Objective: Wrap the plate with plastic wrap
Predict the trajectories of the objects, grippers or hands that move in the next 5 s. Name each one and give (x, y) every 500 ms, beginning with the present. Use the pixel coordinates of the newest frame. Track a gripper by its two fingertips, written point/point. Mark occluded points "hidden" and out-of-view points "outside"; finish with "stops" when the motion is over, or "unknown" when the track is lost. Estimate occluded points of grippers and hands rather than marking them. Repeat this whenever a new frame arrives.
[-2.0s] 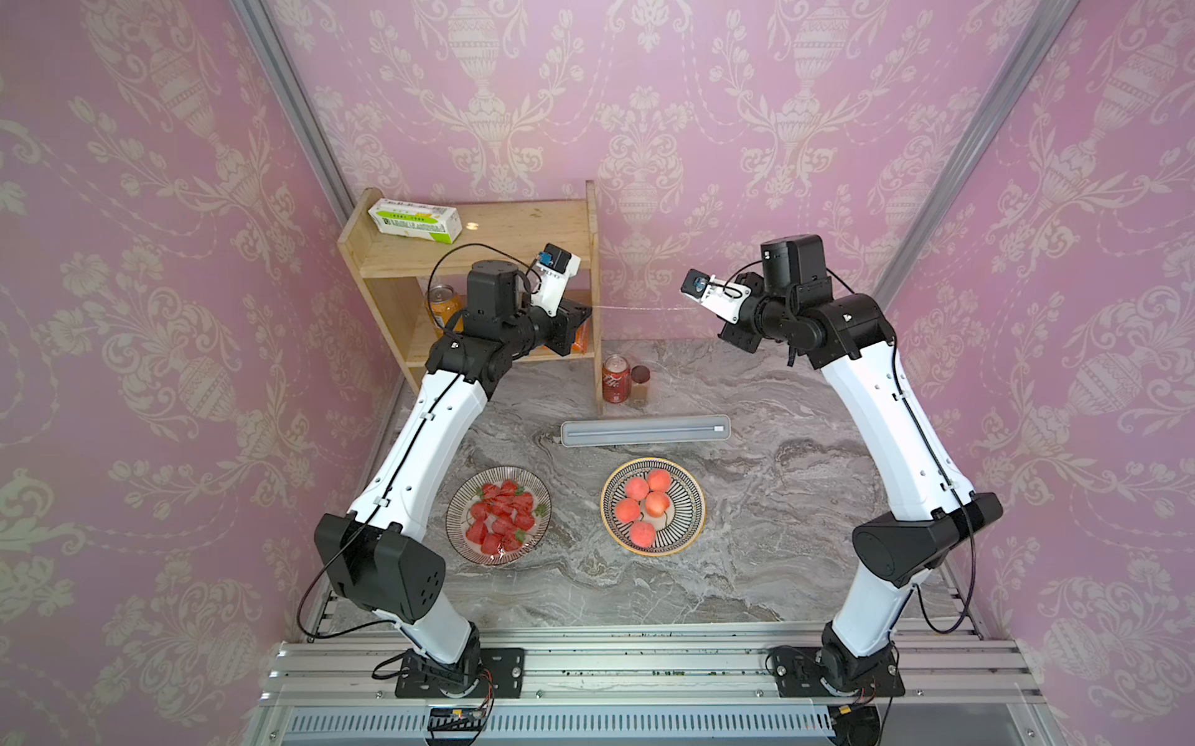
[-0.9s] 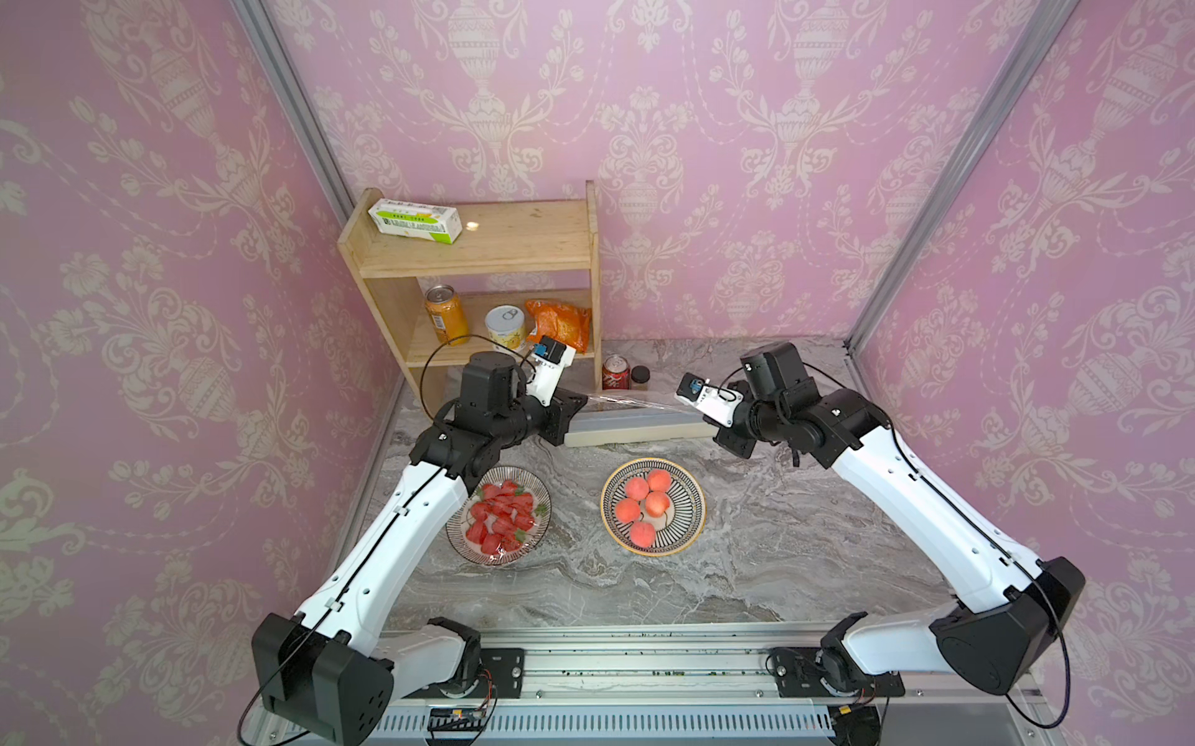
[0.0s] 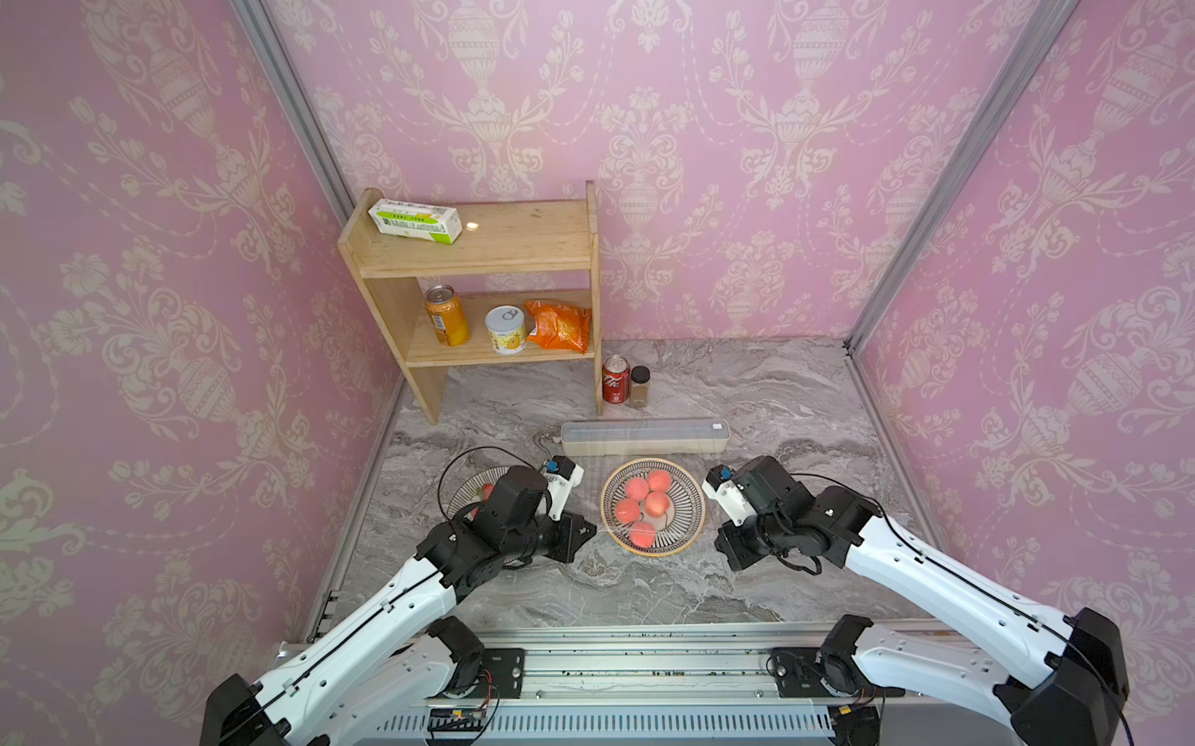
robot's left gripper: (594, 531)/(595, 531) (593, 568)/(593, 568) (593, 578)/(594, 579) (598, 561)/(599, 561) (586, 531)/(597, 533) (575, 527)/(607, 521) (606, 551)/(636, 530) (612, 536)/(640, 513) (615, 517)/(644, 496) (595, 500)/(625, 479) (603, 503)/(635, 484)
robot's right gripper: (717, 546)/(717, 546) (715, 573)/(715, 573) (710, 573)/(710, 573) (709, 555)/(710, 555) (708, 540)/(726, 538) (694, 539)/(736, 547) (672, 536)/(709, 556) (666, 508)/(702, 527) (663, 498)/(701, 513) (669, 491)/(707, 505) (663, 490)/(701, 503)

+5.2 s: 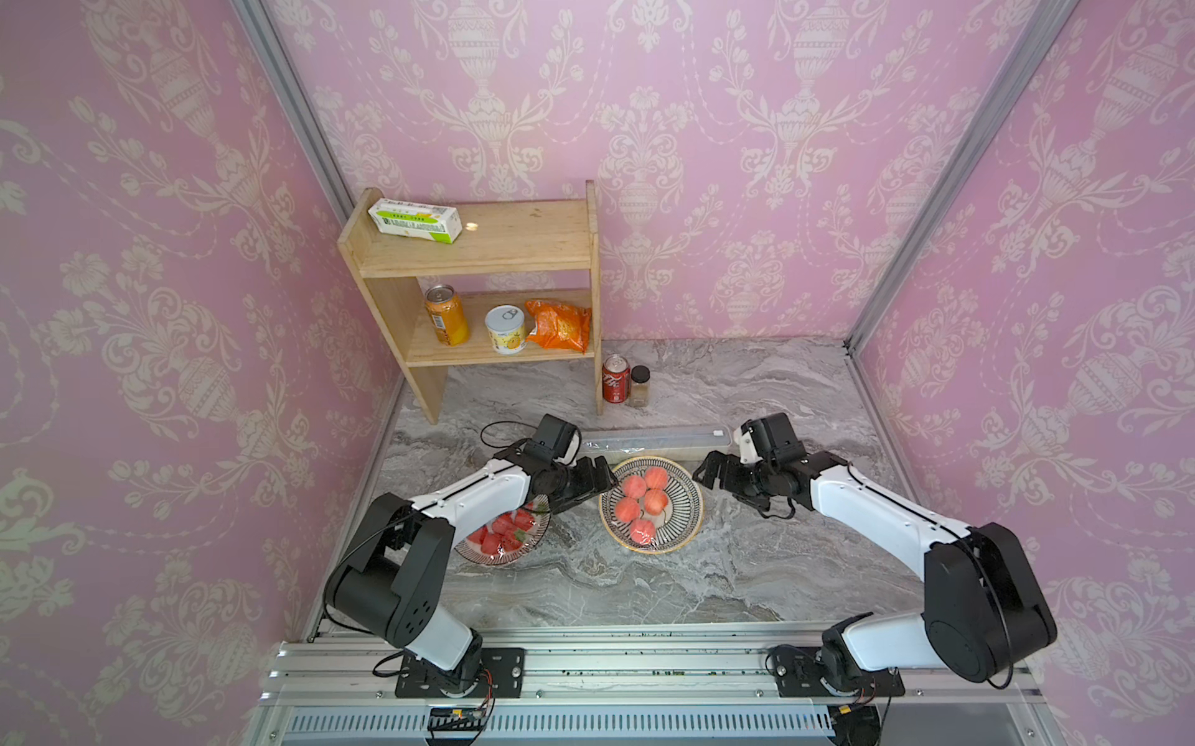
robot's left gripper: (582, 500)/(617, 484) (628, 410)/(657, 413) (686, 398)/(712, 407) (699, 413)/(724, 423) (698, 419)/(722, 430) (695, 418)/(718, 430) (677, 418)/(701, 430) (624, 421)/(649, 431) (567, 428)/(593, 433) (527, 426)/(561, 429) (582, 434)/(614, 435)
robot's right gripper: (694, 477)/(732, 493) (733, 449)/(752, 462) (730, 431)/(745, 442) (728, 434)/(742, 443) (729, 434)/(742, 444) (730, 435)/(744, 444) (731, 436)/(745, 444) (732, 437)/(747, 445) (733, 437)/(747, 445) (737, 437)/(755, 447) (700, 427)/(729, 433)

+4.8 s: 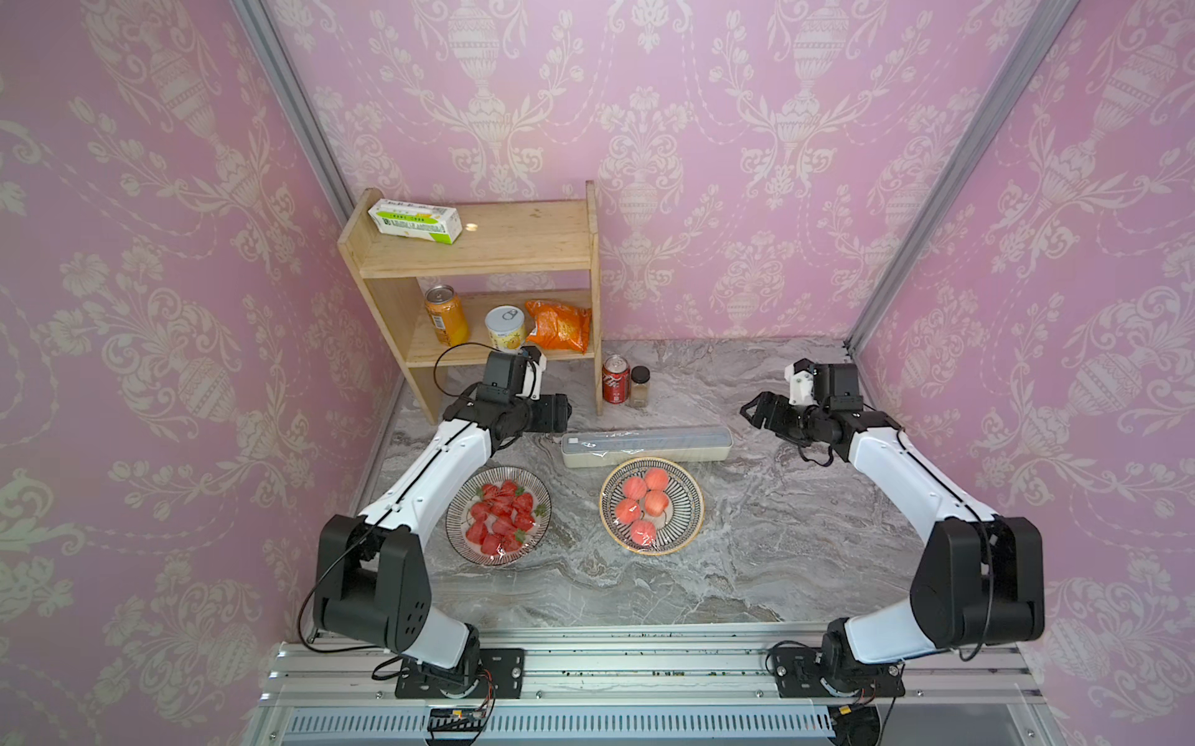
patterned plate of peaches: (650, 504) (650, 504) (650, 504) (649, 514) (648, 530) stops
clear plastic wrap sheet: (650, 500) (650, 500) (650, 500) (649, 512) (648, 529) stops
robot's left gripper: (535, 411)/(571, 412) (611, 462)/(639, 461) (609, 475)/(637, 473) (614, 492)/(641, 490) (604, 496)/(634, 494) (590, 507)/(619, 501) (587, 536)/(615, 522) (597, 538)/(623, 521) (589, 537)/(617, 521) (586, 539)/(615, 525) (593, 513)/(617, 502)
robot's right gripper: (741, 411)/(769, 423) (666, 456)/(693, 459) (664, 469)/(693, 473) (663, 501)/(690, 509) (676, 515)/(707, 523) (648, 477)/(675, 477) (649, 491)/(677, 492) (657, 510)/(687, 515) (619, 475)/(643, 468) stops

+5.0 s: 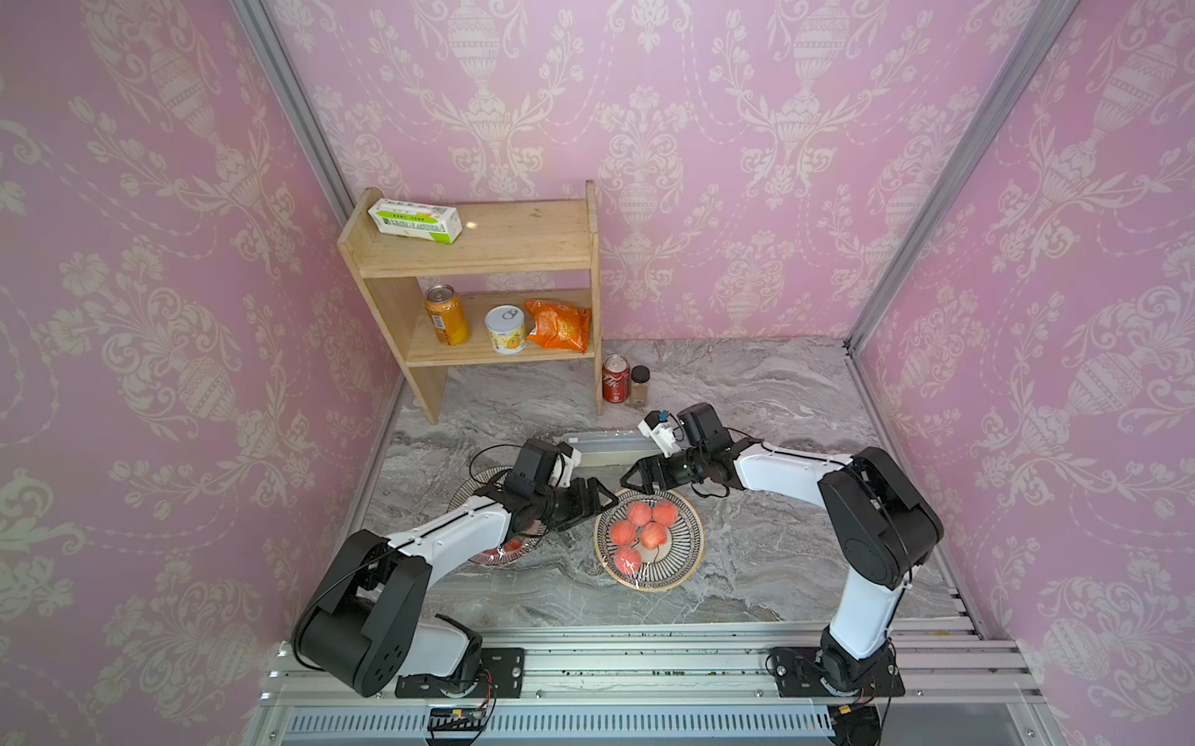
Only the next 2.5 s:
robot's left gripper: (593, 513)/(617, 502) (605, 497)/(625, 486) (610, 507)/(630, 496) (484, 424)/(526, 412) (425, 455)/(470, 441) (444, 460)/(488, 450)
robot's right gripper: (622, 483)/(646, 476) (628, 499)/(651, 494) (685, 454)/(717, 453) (784, 461)/(832, 471) (766, 444)/(811, 448) (758, 444)/(802, 444)

